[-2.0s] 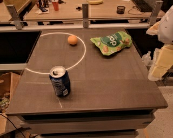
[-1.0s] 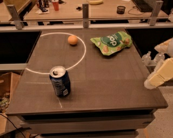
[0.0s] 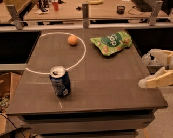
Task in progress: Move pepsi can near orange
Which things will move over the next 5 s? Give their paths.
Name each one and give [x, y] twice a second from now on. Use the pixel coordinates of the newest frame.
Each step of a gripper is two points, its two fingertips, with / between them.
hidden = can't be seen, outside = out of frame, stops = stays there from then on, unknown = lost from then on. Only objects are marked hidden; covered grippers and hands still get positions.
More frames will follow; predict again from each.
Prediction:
robot gripper: [139, 84]/[150, 52] [130, 90]/[144, 55] [121, 95]/[137, 57] [109, 101]/[127, 61] [91, 106]/[111, 65] [76, 109]/[98, 67] [68, 108]/[92, 67] [59, 106]/[82, 67] [51, 98]/[71, 66] [44, 91]/[60, 66] [45, 85]/[60, 66]

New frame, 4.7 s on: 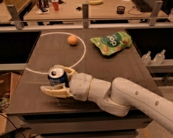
blue pepsi can: [59, 82] [61, 78] [71, 72] [80, 68] [80, 68] [88, 60] [96, 51] [100, 44] [98, 40] [92, 37] [90, 37]
robot gripper: [41, 88]/[56, 66] [47, 83]/[61, 65] [59, 76]/[73, 61] [69, 71]/[82, 57] [69, 71]/[82, 57] [77, 62]/[90, 49] [85, 53]/[98, 41] [90, 45]/[103, 35] [88, 40]/[102, 33] [82, 36]/[95, 30] [81, 37]/[94, 30]

